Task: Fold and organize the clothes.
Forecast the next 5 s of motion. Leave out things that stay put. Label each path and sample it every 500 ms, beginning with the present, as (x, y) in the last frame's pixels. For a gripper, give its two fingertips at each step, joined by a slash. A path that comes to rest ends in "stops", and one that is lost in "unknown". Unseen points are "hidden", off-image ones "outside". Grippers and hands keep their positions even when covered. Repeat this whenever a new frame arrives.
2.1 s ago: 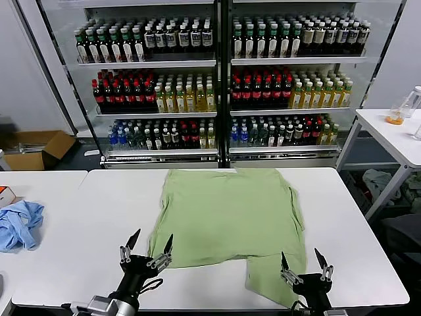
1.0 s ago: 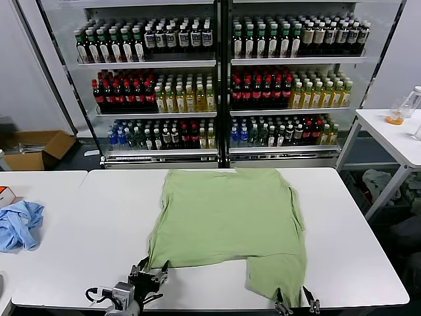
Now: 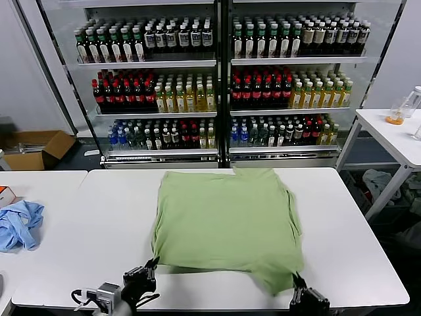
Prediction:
green shirt: (230, 225) (228, 215) (226, 208) (225, 207) (225, 206) (226, 206) (226, 206) (226, 207) (229, 221) (232, 235) (232, 243)
robot's left gripper: (155, 253)/(157, 254) (154, 241)/(156, 242) (157, 230)/(158, 231) (162, 222)/(163, 222) (157, 218)/(168, 221) (146, 224)/(169, 228) (154, 226)/(166, 228) (161, 231)/(162, 232) (162, 246)/(164, 247) (156, 263)/(158, 264) (146, 262)/(156, 265)
robot's right gripper: (301, 260)/(299, 260) (302, 232)/(300, 233) (299, 212)/(297, 212) (293, 207)/(291, 207) (299, 213)/(285, 216) (306, 229)/(281, 232) (296, 233)/(285, 234) (292, 235)/(291, 235) (298, 250)/(296, 250) (310, 269)/(308, 270) (318, 261)/(303, 266)

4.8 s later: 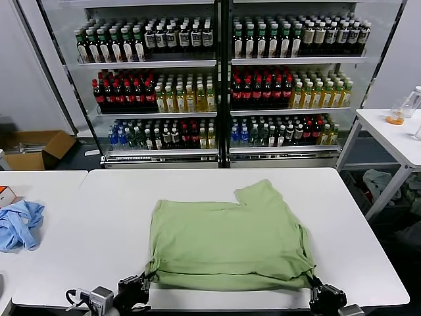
green shirt: (232, 242) (232, 244) (232, 244) (232, 244) (232, 244) (232, 244) (232, 244) (231, 244) (231, 245) (232, 252) (232, 258)
robot's left gripper: (152, 268)/(156, 269) (135, 247)/(154, 252) (133, 218)/(157, 222) (144, 204)/(166, 206) (151, 199)/(173, 201) (156, 202)/(173, 204) (162, 206)/(167, 207) (165, 205)/(166, 205) (162, 208)/(164, 209) (161, 226)/(162, 226) (158, 240)/(161, 241)
robot's right gripper: (314, 272)/(306, 274) (322, 241)/(296, 247) (308, 204)/(282, 208) (294, 187)/(271, 190) (285, 183)/(264, 185) (275, 189)/(259, 190) (267, 192)/(263, 192) (268, 185)/(266, 185) (280, 190)/(278, 191) (298, 215)/(296, 216) (300, 235)/(296, 235)

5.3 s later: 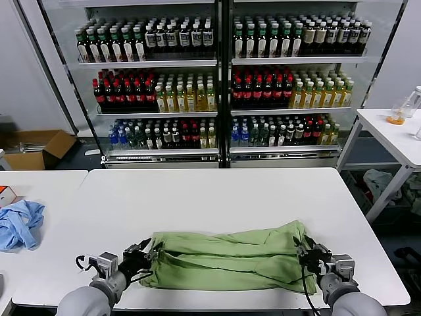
green shirt: (232, 259) (232, 259) (230, 258) (216, 257) (181, 254) (175, 251) (186, 251) (191, 253) stops
robot's left gripper: (151, 240)/(163, 243) (145, 244)/(171, 247) (148, 249)/(168, 250) (150, 248)/(155, 248) (100, 231)/(102, 231) (131, 216)/(132, 216) (183, 222)/(184, 221) (206, 233)/(214, 232) (181, 227)/(201, 225) (144, 233)/(167, 231) (146, 245)/(168, 243)
robot's right gripper: (306, 237)/(293, 238) (312, 244)/(284, 247) (311, 244)/(284, 247) (311, 242)/(284, 246) (310, 240)/(283, 243) (310, 239)/(282, 243) (309, 238)/(282, 242) (307, 236)/(280, 240) stops

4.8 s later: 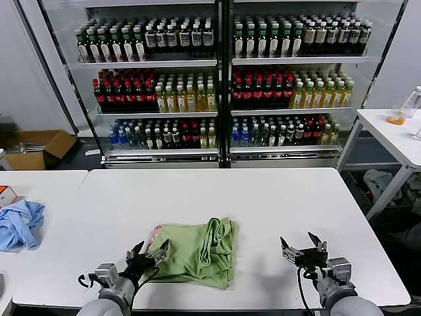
green shirt: (191, 253) (191, 253) (197, 253) (174, 251) (112, 228) (112, 229) (145, 234) (172, 232) (189, 231) (189, 231) (198, 228)
robot's left gripper: (145, 242)/(169, 240) (154, 245)/(170, 243) (165, 243)/(167, 243) (143, 232)/(144, 231) (76, 193)/(77, 192) (136, 225)/(138, 225) (186, 231)/(187, 232) (222, 220)/(230, 222) (182, 207)/(204, 207) (130, 213)/(155, 210) (121, 218)/(147, 215)
robot's right gripper: (308, 234)/(281, 237) (308, 233)/(282, 236) (310, 232)/(283, 235) (309, 229)/(282, 233) (307, 225)/(279, 230) (306, 225)/(278, 229) (306, 223)/(279, 227) (302, 220)/(274, 225) (275, 218)/(249, 221) (239, 224)/(216, 226) (229, 226)/(221, 226)

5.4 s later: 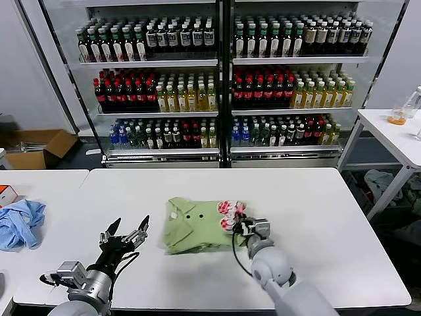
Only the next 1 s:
green shirt: (205, 225) (223, 220) (230, 218)
robot's left gripper: (122, 219)/(148, 216) (127, 217)/(154, 216) (135, 214)/(162, 215)
robot's right gripper: (240, 212)/(238, 213) (268, 197)/(261, 199) (289, 203)/(266, 207)

